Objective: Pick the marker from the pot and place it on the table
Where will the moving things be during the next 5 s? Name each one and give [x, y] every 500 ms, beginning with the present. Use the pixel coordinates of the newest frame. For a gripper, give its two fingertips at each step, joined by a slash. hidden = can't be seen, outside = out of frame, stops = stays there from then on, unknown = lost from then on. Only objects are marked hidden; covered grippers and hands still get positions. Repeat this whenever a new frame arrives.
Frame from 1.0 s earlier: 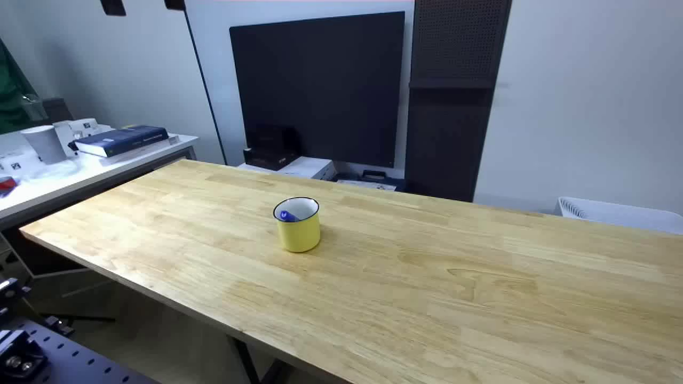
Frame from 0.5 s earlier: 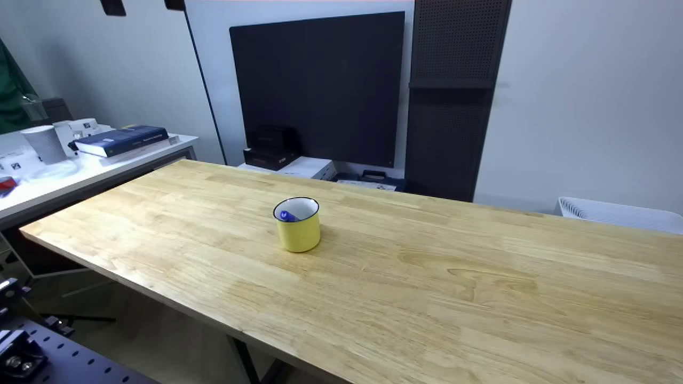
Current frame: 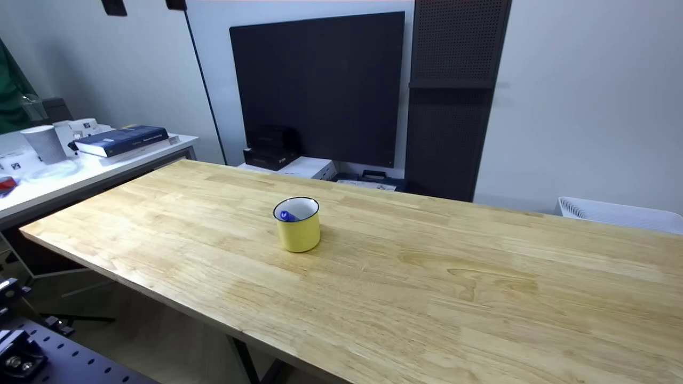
gripper: [179, 6]/[124, 13] [270, 35]/[220, 45] [328, 110]/[281, 112] [324, 140]/[278, 142] [316, 151]/[272, 156] [301, 187]/[257, 191] [297, 210]/[253, 213] [300, 214]/[256, 216] [307, 209]/[265, 212] [301, 216]/[279, 217] [296, 216]/[287, 217]

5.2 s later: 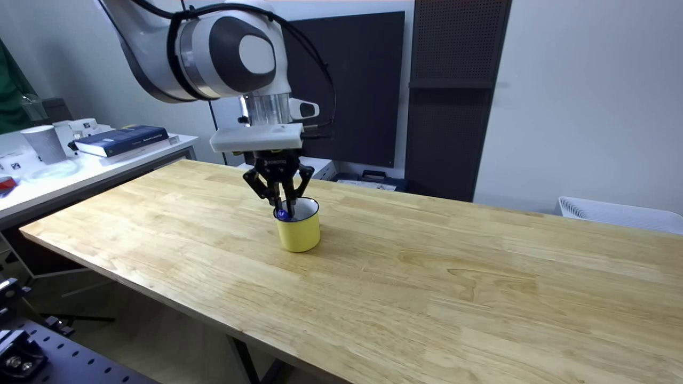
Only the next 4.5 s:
blue-capped marker: [295, 223] [306, 191] [318, 160] [331, 140] [346, 169] [362, 198] [374, 222] [374, 229] [375, 235] [375, 235]
gripper: [292, 215]/[283, 216] [281, 182]/[271, 182] [287, 117]/[277, 120] [336, 135]/[324, 137] [352, 180]/[342, 180] [370, 203]/[361, 203] [381, 220]/[372, 220] [383, 224]/[365, 224] [360, 210]/[323, 210] [325, 179]/[283, 177]

